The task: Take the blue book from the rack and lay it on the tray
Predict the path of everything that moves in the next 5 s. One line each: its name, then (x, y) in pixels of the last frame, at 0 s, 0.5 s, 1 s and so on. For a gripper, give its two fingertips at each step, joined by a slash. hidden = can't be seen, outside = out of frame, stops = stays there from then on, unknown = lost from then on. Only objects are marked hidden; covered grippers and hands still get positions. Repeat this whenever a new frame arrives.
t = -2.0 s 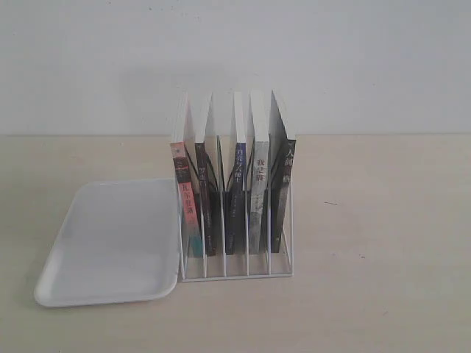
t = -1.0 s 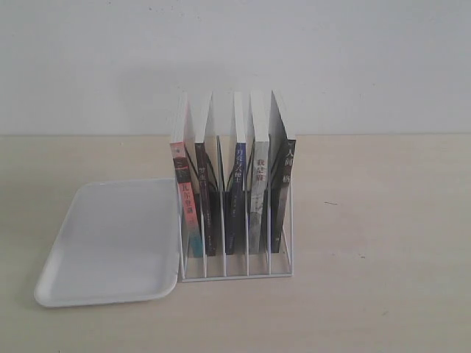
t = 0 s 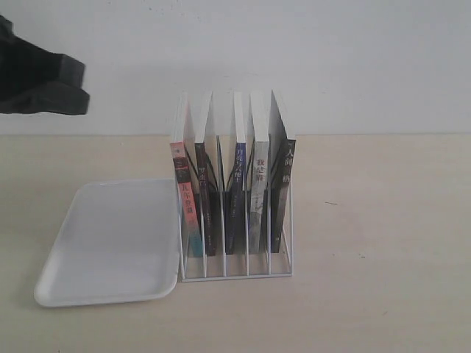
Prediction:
pink and teal book: (188, 176) (188, 176) (188, 176) (188, 176) (188, 176) (188, 176) (188, 176) (186, 176) (178, 150) (167, 110) (161, 100)
black robot gripper: (86, 107)/(82, 97) (145, 99)/(135, 96) (174, 94)/(157, 95) (186, 95)/(161, 98) (184, 101)/(159, 104) (188, 108)/(164, 111) (194, 115)/(170, 118) (193, 117)/(175, 118) (184, 88)/(170, 87) (172, 40)/(157, 38) (166, 26)/(151, 23)

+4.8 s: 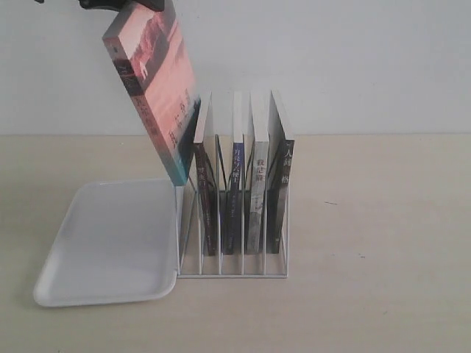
pink and teal book: (157, 88) (169, 118) (179, 156) (184, 179) stops
black robot gripper: (160, 9)/(145, 5) (175, 53)/(160, 50) (189, 93)/(175, 91) (199, 114)/(183, 113) (203, 104)/(179, 105) (211, 98)/(183, 99) (226, 95)/(198, 96) (232, 98)/(205, 98) (229, 108)/(201, 108) (230, 117)/(205, 117) (227, 116)/(207, 115)

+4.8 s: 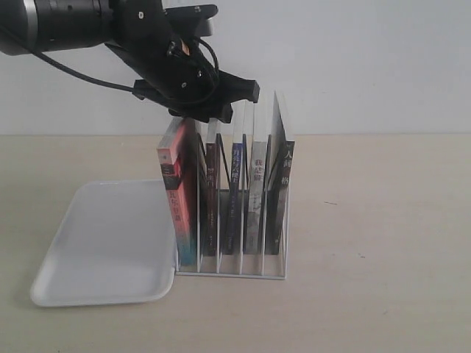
dark maroon book: (212, 175) (209, 163) (206, 152) (201, 122) (201, 128) (204, 160) (209, 173) stops
black robot gripper: (229, 121)/(207, 121) (223, 108)/(206, 107) (218, 95)/(205, 93) (209, 63)/(197, 61) (210, 70)/(198, 67) (218, 105)/(207, 102) (228, 111)/(203, 110) (236, 106)/(210, 106) (245, 102)/(220, 101) (252, 102)/(229, 101) (250, 118)/(228, 116)

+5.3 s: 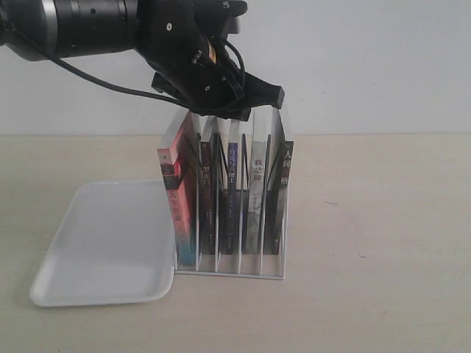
blue book with crescent moon: (233, 175) (233, 175) (232, 175) (232, 175) (231, 175) (231, 175) (229, 170) (224, 148) (207, 105) (191, 63) (143, 47)
black robot gripper: (246, 120)/(226, 118) (246, 121)/(224, 118) (247, 124)/(224, 122) (249, 127)/(224, 125) (246, 128)/(227, 126) (247, 131)/(229, 129) (242, 126)/(231, 124) (240, 110)/(229, 108) outside outside outside

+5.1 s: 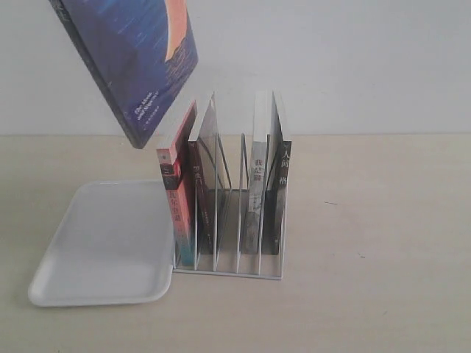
blue book with crescent moon: (129, 48) (60, 66) (53, 77) (67, 128) (81, 180) (93, 219) (96, 211) (101, 191) (106, 189) (111, 199) (110, 224)
black robot gripper: outside outside outside outside outside (96, 161)/(94, 153) (98, 156)/(95, 148) (102, 141)/(99, 133) (107, 138)/(104, 129) (113, 149)/(109, 140) (119, 159)/(114, 150)

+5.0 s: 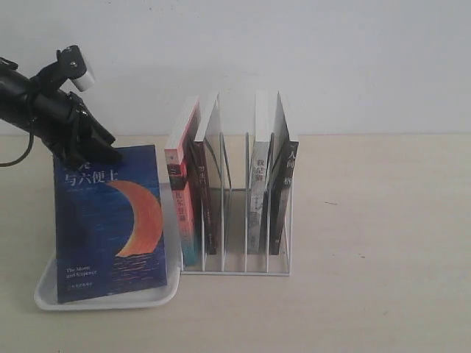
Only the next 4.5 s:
blue book with crescent moon: (110, 224) (120, 233) stops
black robot gripper: (119, 159)/(114, 150) (123, 124)/(119, 110) (102, 99)/(103, 90) (81, 105)/(82, 94) (86, 116)/(86, 104) (91, 127)/(90, 115) outside outside outside outside

